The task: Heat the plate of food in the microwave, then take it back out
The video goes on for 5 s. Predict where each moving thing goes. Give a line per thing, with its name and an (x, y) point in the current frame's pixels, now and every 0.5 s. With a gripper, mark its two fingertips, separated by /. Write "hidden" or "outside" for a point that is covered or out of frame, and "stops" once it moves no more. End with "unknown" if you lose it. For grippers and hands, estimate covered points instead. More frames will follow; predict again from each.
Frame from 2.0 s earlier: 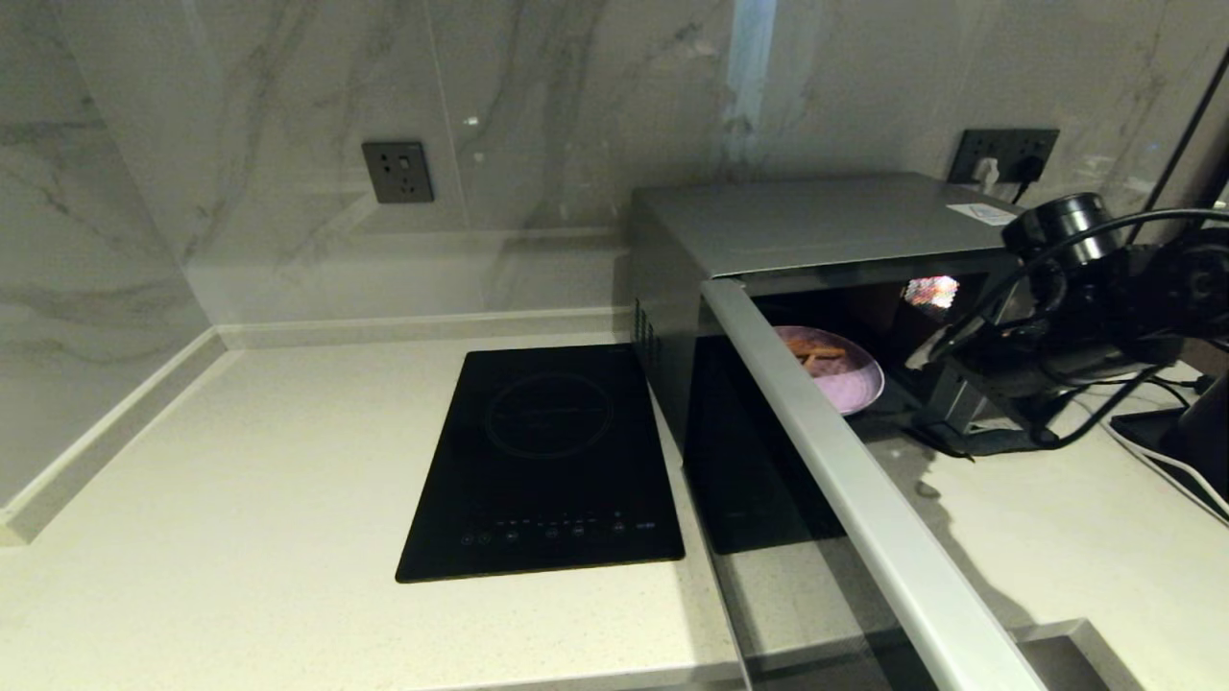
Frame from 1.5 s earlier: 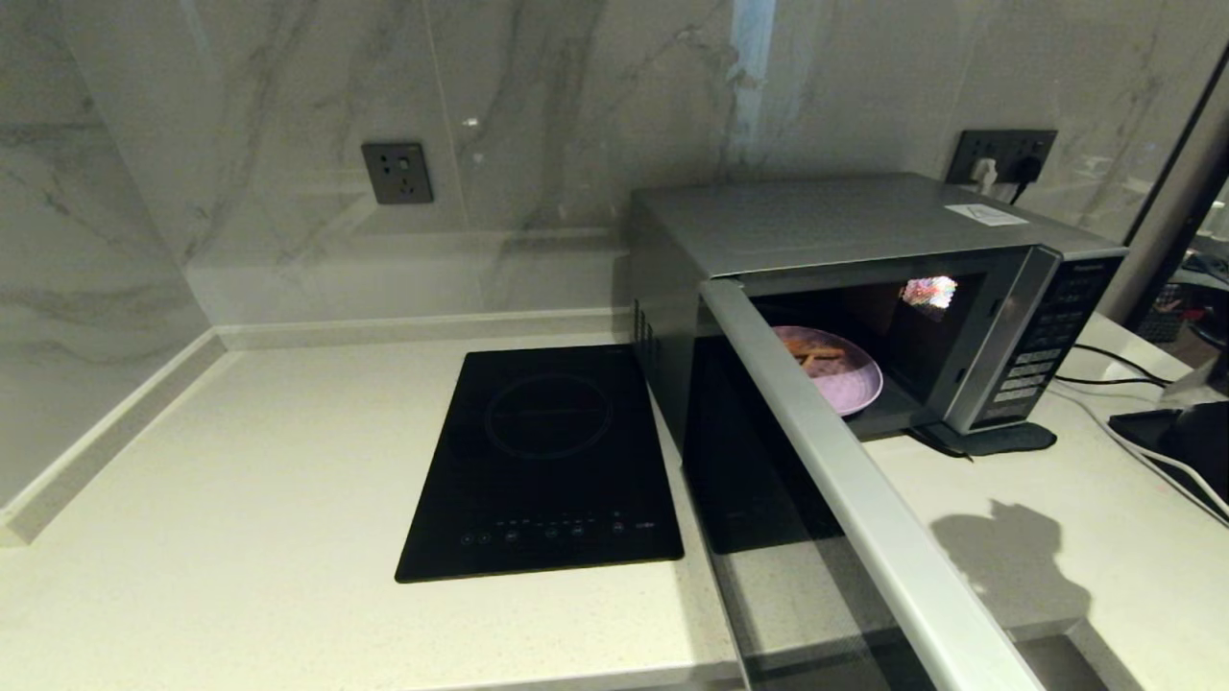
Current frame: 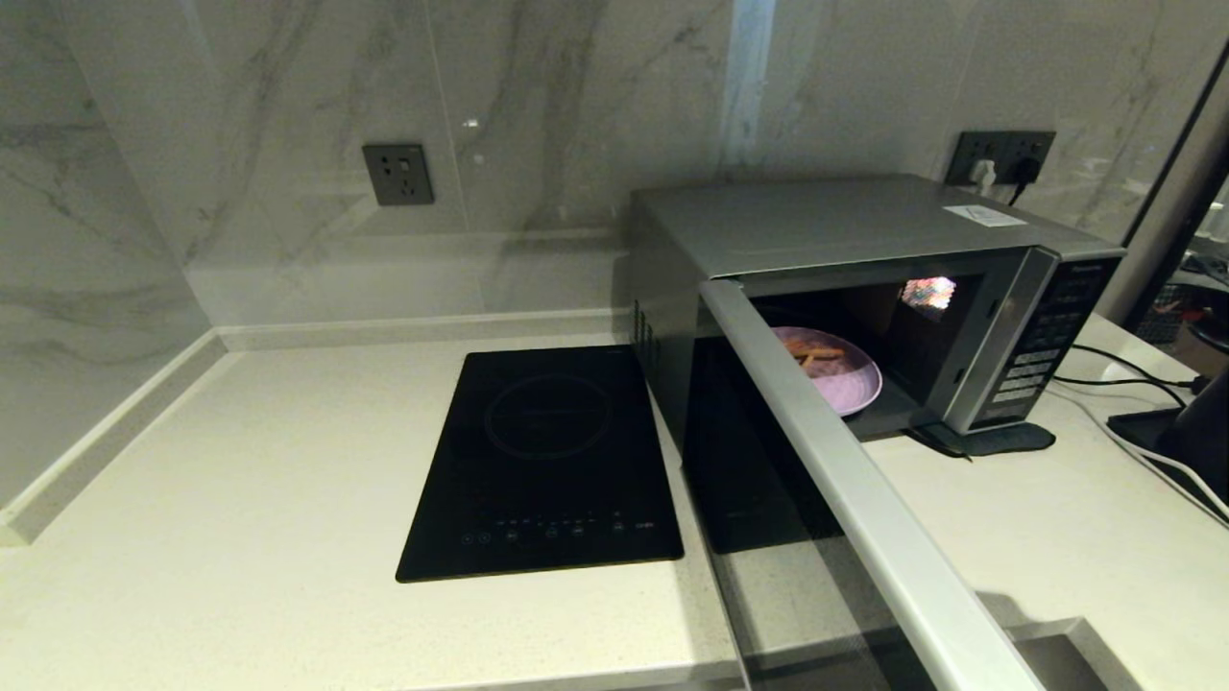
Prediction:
microwave door with dark glass: (814, 537) (814, 537) (817, 537) (819, 537) (836, 534) (937, 504) (933, 440) (914, 414) (895, 388) (885, 381) (876, 374)
robot's right gripper: outside (1216, 436)/(1216, 438) (1011, 462)/(1010, 463) (880, 558)/(881, 557) (891, 572)/(893, 571) (944, 510)/(946, 510) (1033, 423)/(1036, 423) (1142, 334)/(1146, 334) (1070, 324)/(1073, 325) (1016, 289)/(1018, 290) (995, 268)/(996, 269)

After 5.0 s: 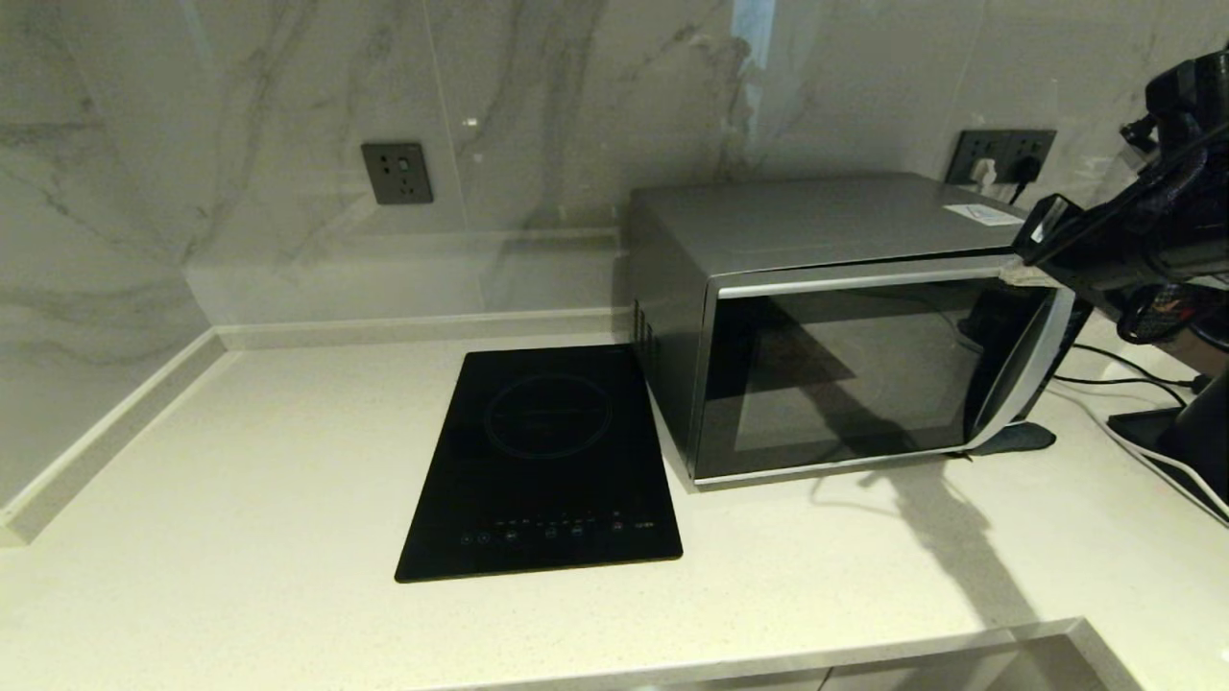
microwave door with dark glass: (876, 374) (870, 374) (865, 373) (860, 372) (860, 372) (860, 372) (860, 372) (855, 369) (842, 363) stops
robot's right gripper: (995, 268)/(996, 269) (980, 274)/(982, 275) (966, 273)/(967, 274) (960, 280)/(962, 281) (908, 311)/(910, 312) (840, 342)/(842, 343) (769, 331)/(771, 331) (750, 317)/(752, 317) (733, 304)/(735, 305) (720, 312)/(722, 312) (734, 301)/(736, 301)

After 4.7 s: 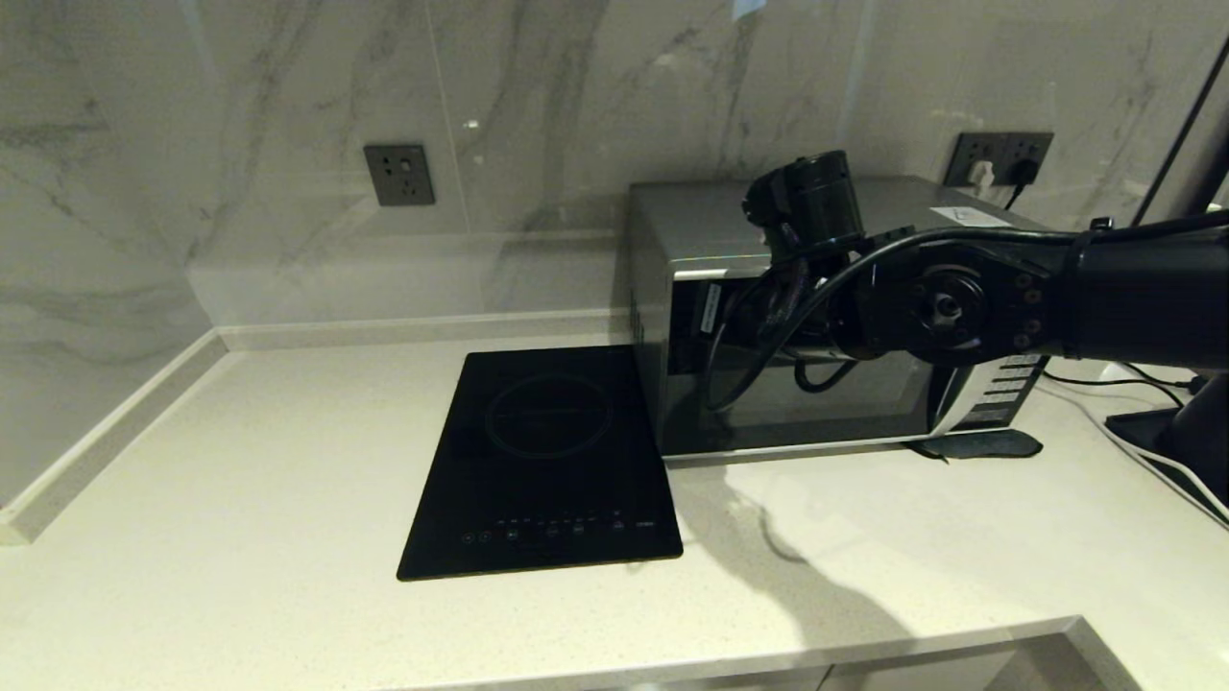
robot's right gripper: (720, 314)/(722, 314) (784, 272)/(786, 273) (1020, 256)/(1021, 257) (1042, 294)/(1043, 296) (1019, 314)/(1019, 316) (1008, 355)/(1008, 357) (1014, 381)/(1015, 383) (1016, 401)/(1017, 402) (1009, 408)/(1009, 409) (994, 397)/(995, 398) (988, 393)/(988, 395)

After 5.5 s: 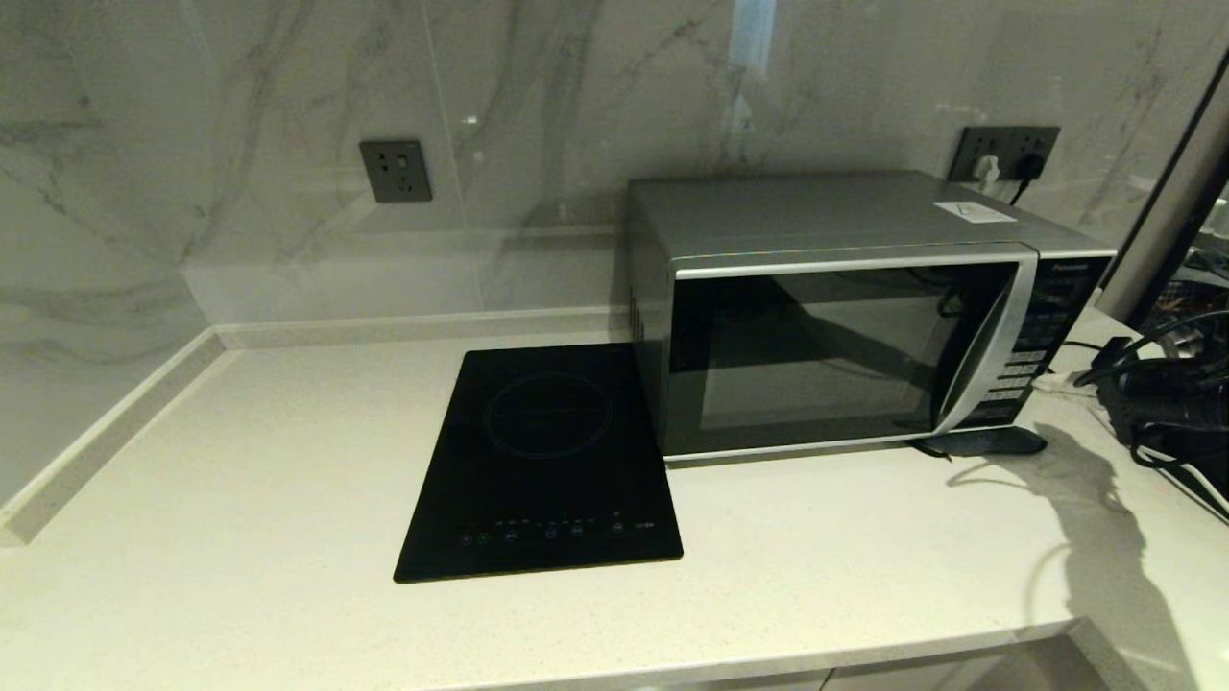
robot's right gripper: (1032, 376)/(1032, 378) (1163, 332)/(1164, 334) outside outside outside outside outside stops

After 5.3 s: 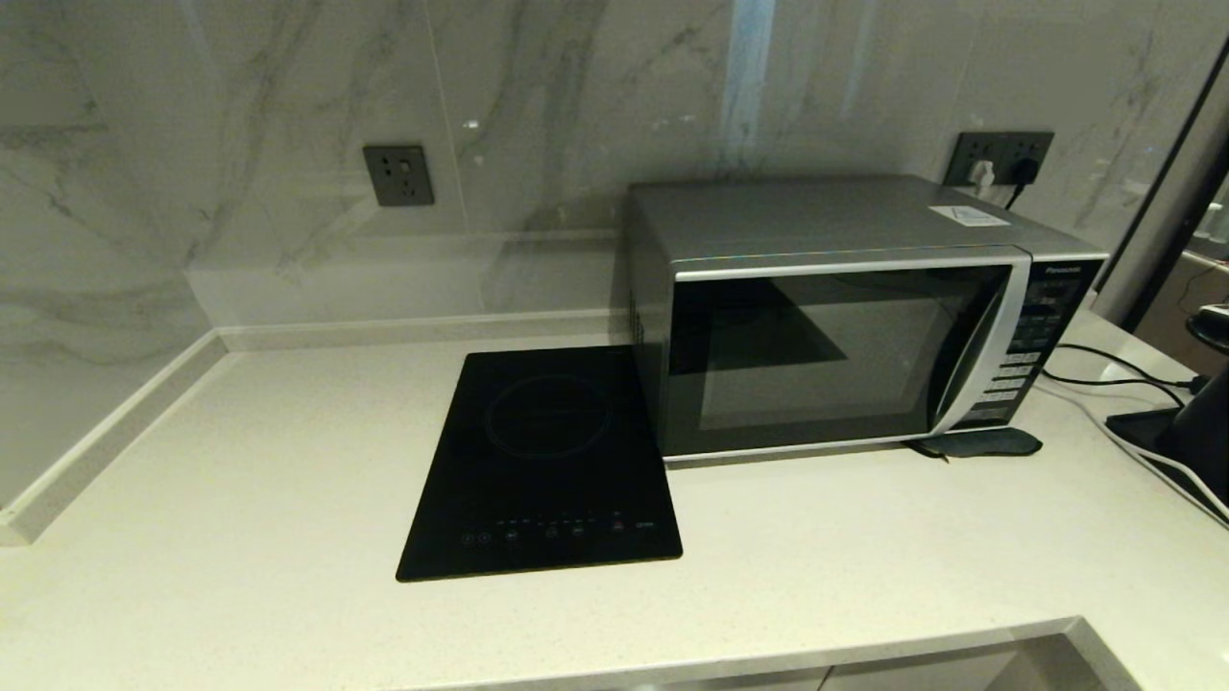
robot's right gripper: outside outside outside (1204, 465)/(1204, 465) outside outside outside outside (1219, 276)/outside (1158, 279)/outside (1050, 299)/(1162, 317)

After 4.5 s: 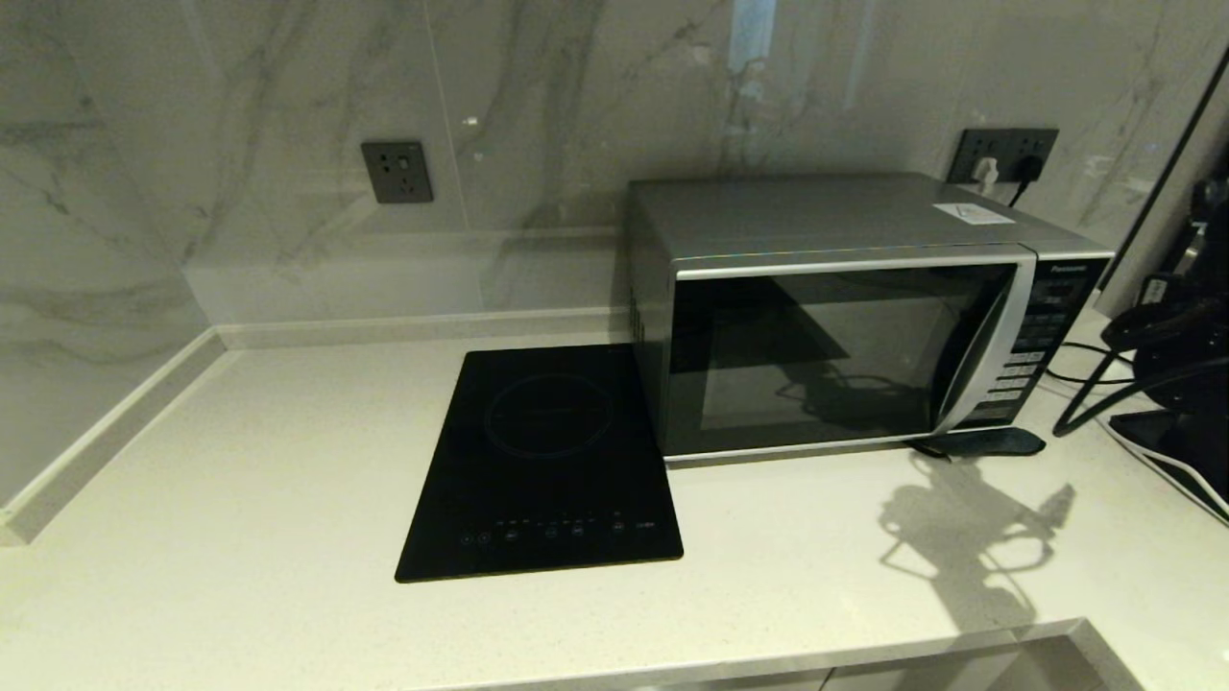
microwave door with dark glass: (837, 355) (837, 355) (837, 355) (837, 355) (837, 355) (837, 355) (843, 355) (857, 367) (862, 374) stops
robot's right gripper: (1165, 280)/outside (1055, 299)/(1169, 317) (980, 305)/(1081, 319) (955, 328)/(1056, 339) (963, 342)/(1062, 354) (976, 352)/(1072, 365) (988, 355)/(1050, 363) (1021, 370)/(1038, 372) (1029, 388)/(1045, 390) (1057, 378)/(1060, 378) (1073, 347)/(1077, 347)

